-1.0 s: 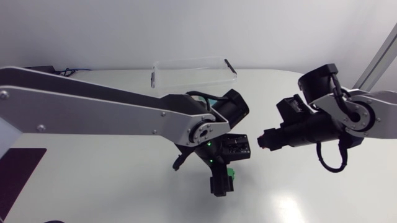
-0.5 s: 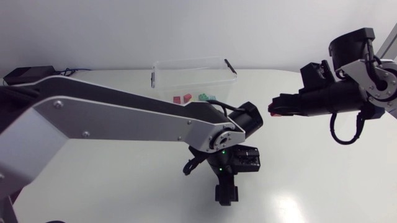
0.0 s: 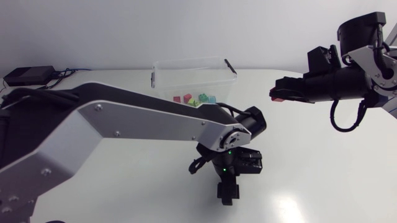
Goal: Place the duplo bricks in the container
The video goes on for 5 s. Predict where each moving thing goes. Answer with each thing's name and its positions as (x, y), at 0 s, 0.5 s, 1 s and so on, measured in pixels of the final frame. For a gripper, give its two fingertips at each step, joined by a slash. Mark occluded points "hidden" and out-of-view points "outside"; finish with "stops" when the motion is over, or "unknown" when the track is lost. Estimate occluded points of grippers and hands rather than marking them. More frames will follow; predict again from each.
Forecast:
green duplo brick: hidden hidden hidden (204, 131) (187, 77) hidden hidden (181, 106) stops
red duplo brick: (277, 95) (261, 87) (245, 79) (229, 71) (212, 98) (212, 109) stops
red duplo brick: hidden hidden hidden (227, 152) (227, 152) (227, 152) (227, 152) (227, 152) (229, 153) (228, 110) (220, 76)
robot's left gripper: (229, 175)/(228, 198) (225, 179)/(225, 194) (220, 176)/(220, 186) (203, 135)/(205, 145) (185, 78)/(191, 86) (180, 69)/(187, 74) (170, 68)/(188, 79) (156, 53)/(179, 66) (135, 57)/(162, 71) (100, 58)/(132, 71) (74, 67)/(110, 81)
robot's right gripper: (270, 95)/(278, 97) (268, 92)/(276, 93) (248, 79)/(256, 81) (223, 70)/(231, 71) (209, 72)/(224, 73) (215, 85)/(237, 84) (216, 132)/(238, 127) (218, 150)/(237, 144) (224, 152)/(231, 149) (221, 108)/(230, 106) (214, 74)/(223, 72)

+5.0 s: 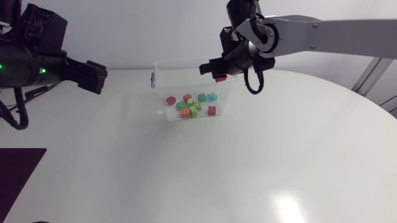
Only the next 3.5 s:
red duplo brick: (220, 76) (212, 74) (212, 88) (212, 100) stops
robot's left gripper: (74, 67)/(110, 81) (57, 77)/(96, 90) (38, 79)/(81, 92) (2, 82)/(51, 92) outside/(42, 107) outside/(38, 114) outside/(44, 119) (30, 128)/(71, 131)
robot's right gripper: (214, 74)/(223, 72) (206, 71)/(216, 69) (208, 58)/(231, 54) (241, 48)/(271, 43) (302, 49)/(342, 46) (351, 73)/outside (364, 102)/outside (331, 124)/(373, 123)

